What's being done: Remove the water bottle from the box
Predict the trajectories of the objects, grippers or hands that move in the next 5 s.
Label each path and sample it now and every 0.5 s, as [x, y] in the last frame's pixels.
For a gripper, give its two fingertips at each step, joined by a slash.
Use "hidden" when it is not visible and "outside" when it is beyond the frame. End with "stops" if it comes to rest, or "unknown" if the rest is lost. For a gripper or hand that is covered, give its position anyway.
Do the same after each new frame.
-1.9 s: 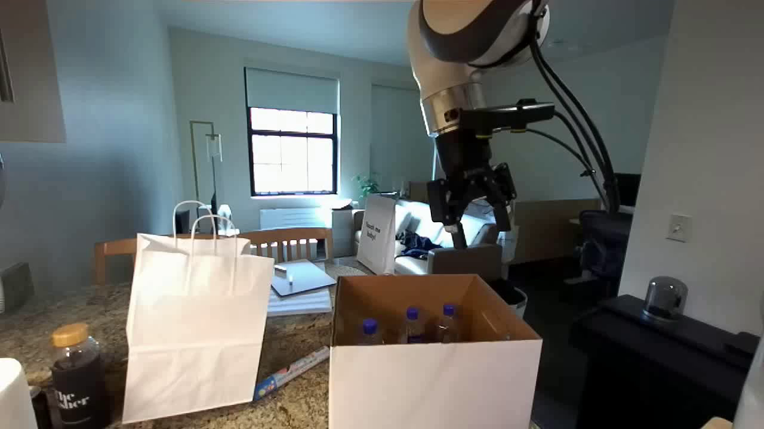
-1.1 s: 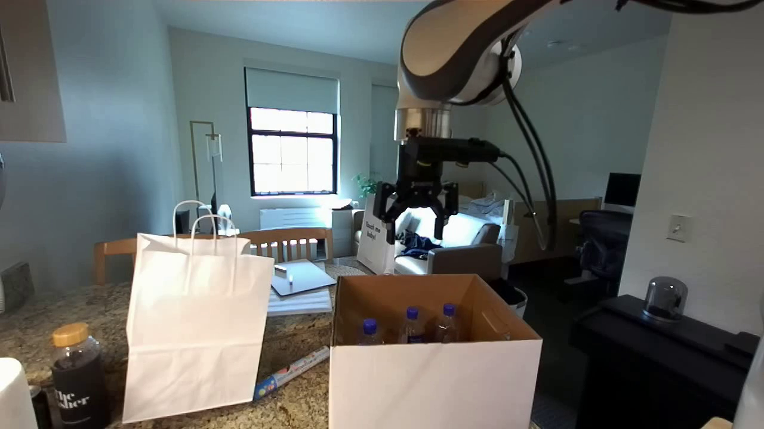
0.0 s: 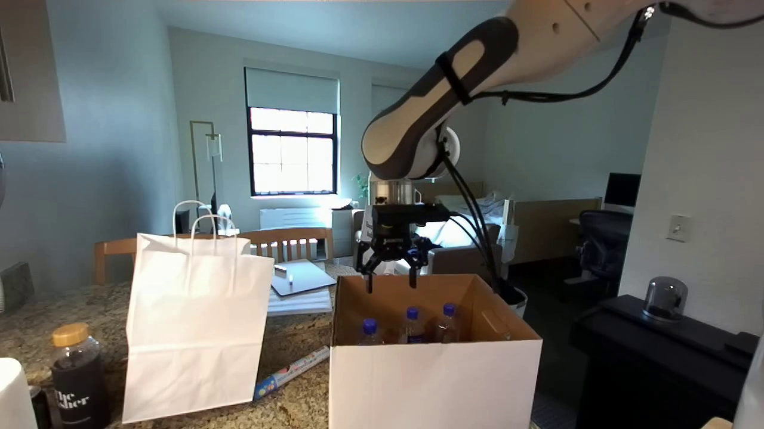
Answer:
clear water bottle with blue cap: [370, 361] [371, 361] [373, 363] [378, 364] [382, 362] [395, 344] [409, 298] [386, 232] [330, 257] [272, 356] [248, 414]
gripper: [412, 287]/[372, 292] [393, 320]/[354, 328] [393, 333]/[358, 342] [389, 340]/[370, 344] [391, 341]/[376, 344] [402, 322]/[387, 324] [428, 271]/[412, 275] [427, 179]/[411, 183] [357, 194]/[340, 199] [275, 310]/[255, 322] [273, 387]/[253, 402]

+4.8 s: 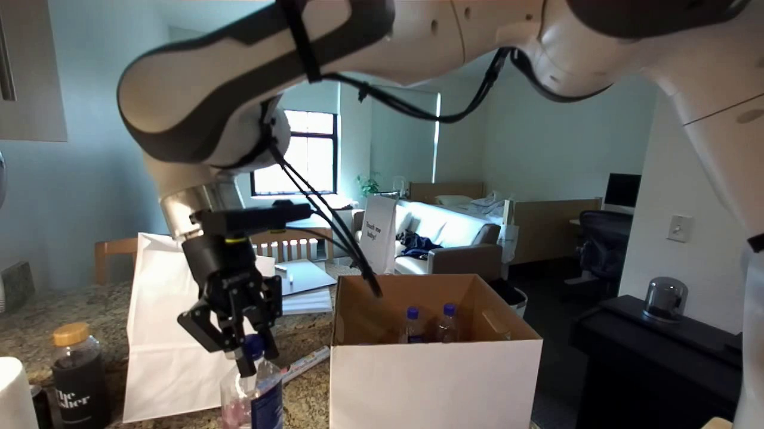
clear water bottle with blue cap: [254, 410] [238, 421] [217, 426] [207, 427] stops
gripper: [272, 359]/[253, 373] [260, 416]/outside [235, 422]/outside [255, 389]/[208, 428] [280, 266]/[232, 284] [355, 206]/[316, 209] [444, 208]/[408, 210] [515, 261]/[477, 259] [506, 269]/[469, 262] [469, 266]/[431, 259] [451, 285]/[411, 283]

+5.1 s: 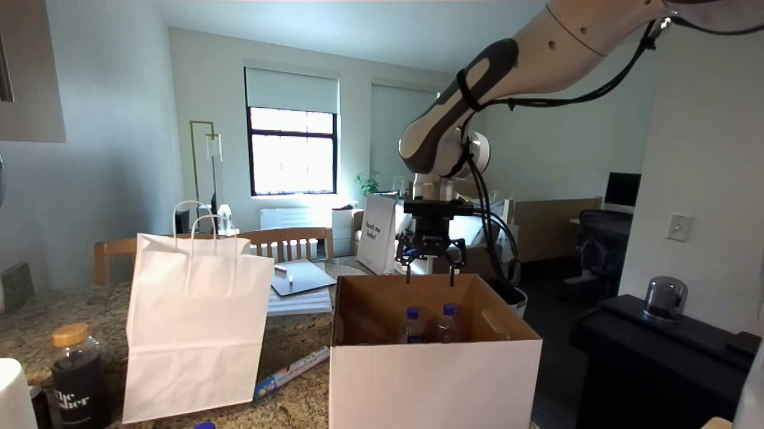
clear water bottle with blue cap: [412, 346] [412, 346] [412, 346] [412, 346] [413, 347] [417, 348] [419, 347] [418, 335] [407, 275] [391, 243] [380, 288]
gripper: [450, 286]/[411, 284] [447, 295]/[408, 294] [446, 315]/[411, 317] [424, 315]/[392, 313] [424, 319]/[404, 318] [431, 319]/[410, 318] [426, 320]/[414, 320] [425, 310]/[413, 310] [425, 252]/[411, 251] [400, 194]/[384, 193] [388, 245]/[368, 251]

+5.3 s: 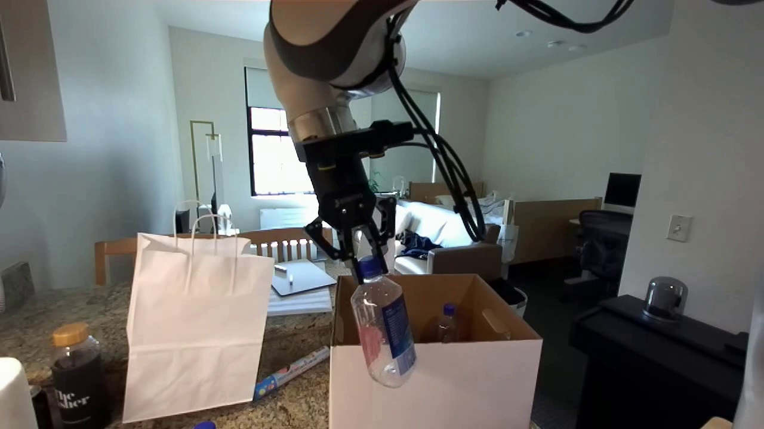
clear water bottle with blue cap: [382, 325] [362, 379] [327, 418] [307, 426] [295, 427] [294, 426] [294, 426] [294, 423] stops
gripper: [383, 273]/[363, 282] [361, 321]/[340, 332] [335, 386]/[313, 397] outside outside [300, 425]/outside [298, 421]/outside [300, 408]/[284, 419] [297, 403]/[281, 414] [295, 395]/[279, 406] [302, 388]/[276, 407]

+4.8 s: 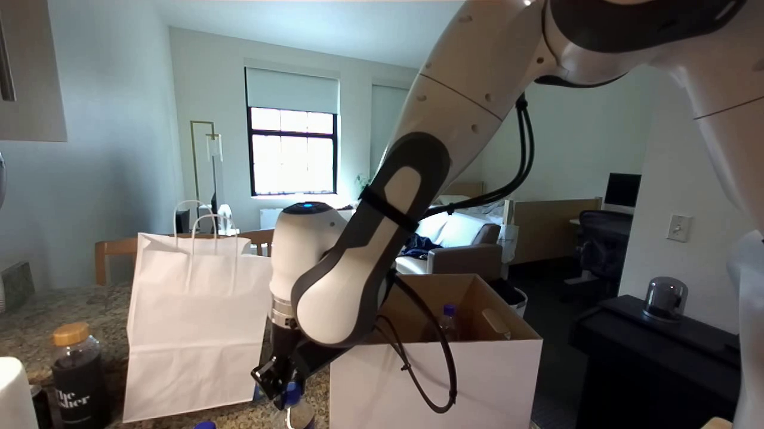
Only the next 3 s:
gripper: [298, 392]/[280, 405] [310, 375]/[272, 400] [346, 324]/[304, 353] [375, 221]/[326, 236] [457, 182]/[414, 187] [461, 184]/[422, 184] [463, 195]/[425, 195]

